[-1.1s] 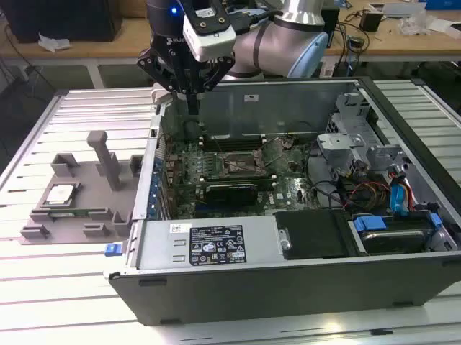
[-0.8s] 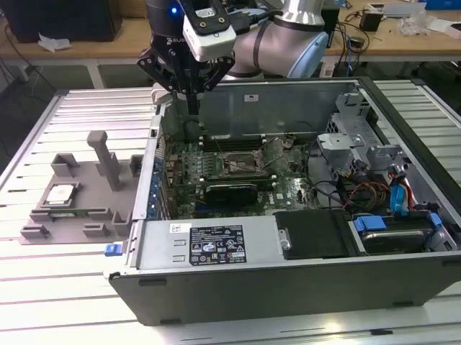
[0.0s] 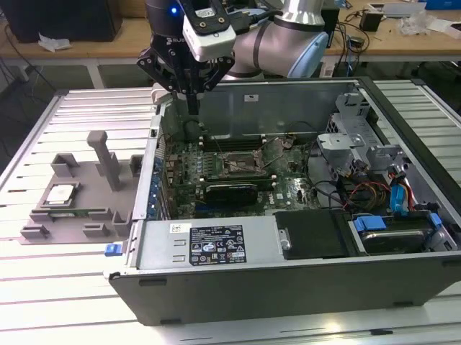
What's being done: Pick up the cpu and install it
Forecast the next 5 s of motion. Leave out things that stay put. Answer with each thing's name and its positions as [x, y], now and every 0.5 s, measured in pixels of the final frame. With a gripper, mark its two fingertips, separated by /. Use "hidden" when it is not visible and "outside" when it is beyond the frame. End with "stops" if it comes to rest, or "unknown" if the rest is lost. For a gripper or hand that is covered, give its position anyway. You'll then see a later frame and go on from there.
gripper: [195, 112]/[195, 112] [191, 112]/[191, 112] [188, 112]/[188, 112] [181, 112]/[181, 112] [175, 112]/[175, 112] [171, 112]/[171, 112] [167, 113]/[167, 113] [163, 113]/[163, 113] [158, 113]/[158, 113] [154, 113]/[153, 113] [149, 113]/[149, 113]

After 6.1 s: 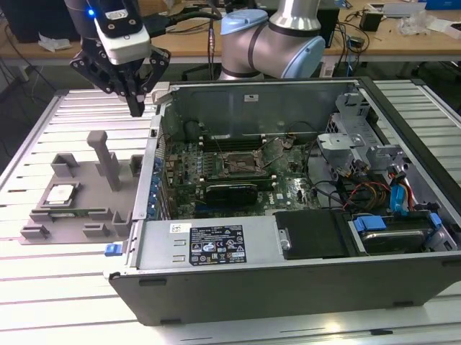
gripper: [140, 113]/[139, 113] [134, 113]/[134, 113] [127, 113]/[126, 113] [117, 113]/[117, 113] [109, 114]/[109, 114] [98, 114]/[97, 114] [83, 114]/[83, 114] [73, 114]/[72, 114] [63, 115]/[62, 115] [58, 118]/[58, 118] [58, 123]/[58, 123]

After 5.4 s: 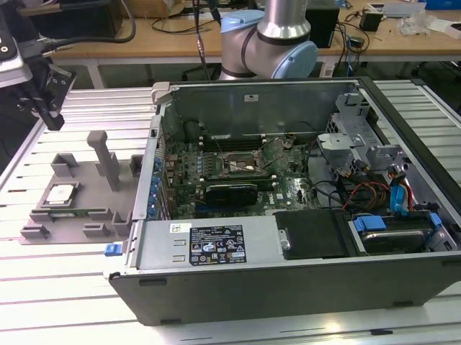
gripper: [57, 126]/[56, 126] [53, 131]/[53, 131] [51, 134]/[51, 134] [50, 138]/[50, 138] [51, 141]/[51, 141] [52, 141]/[51, 141] [52, 141]/[51, 141] [52, 143]/[51, 143] [53, 146]/[52, 146] [55, 152]/[54, 152] [52, 156]/[52, 156]

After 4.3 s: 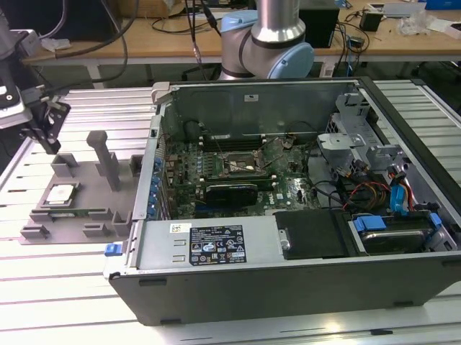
gripper: [54, 150]/[54, 150] [54, 154]/[54, 154] [50, 158]/[50, 158] [49, 164]/[49, 164] [49, 168]/[49, 168] [49, 172]/[49, 172] [50, 176]/[50, 176] [50, 179]/[50, 179] [51, 187]/[51, 187] [57, 190]/[57, 190] [58, 191]/[58, 191]

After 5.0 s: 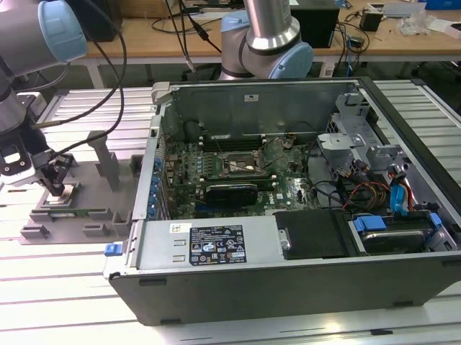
square silver CPU: [60, 194] [60, 194] [60, 194] [60, 194] [60, 194] [60, 194] [60, 194] [60, 194] [58, 192] [55, 189] [53, 186]
gripper: [58, 191]/[58, 191] [64, 191]/[52, 191] [69, 190]/[45, 191] [71, 190]/[46, 190] [70, 190]/[45, 191] [70, 191]/[46, 192] [71, 192]/[46, 192] [71, 192]/[47, 192] [70, 192]/[48, 193] [70, 192]/[48, 193] [67, 187]/[44, 187]

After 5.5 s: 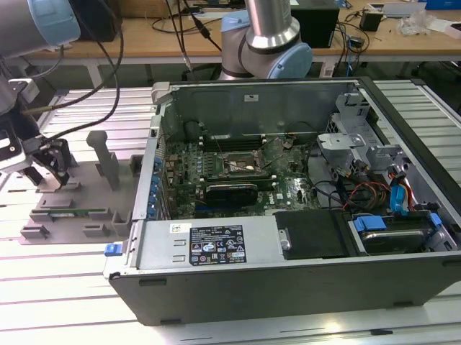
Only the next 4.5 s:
square silver CPU: [50, 183] [45, 176] [41, 169] [36, 162] [29, 154] [23, 145] [16, 135] [10, 125] [5, 115] [1, 105]
gripper: [62, 180]/[39, 180] [58, 173]/[34, 173] [54, 166]/[30, 167] [50, 159]/[25, 160] [44, 151]/[19, 151] [38, 140]/[11, 141] [32, 132]/[5, 132] [29, 126]/[1, 127] [22, 116]/outside [13, 100]/outside

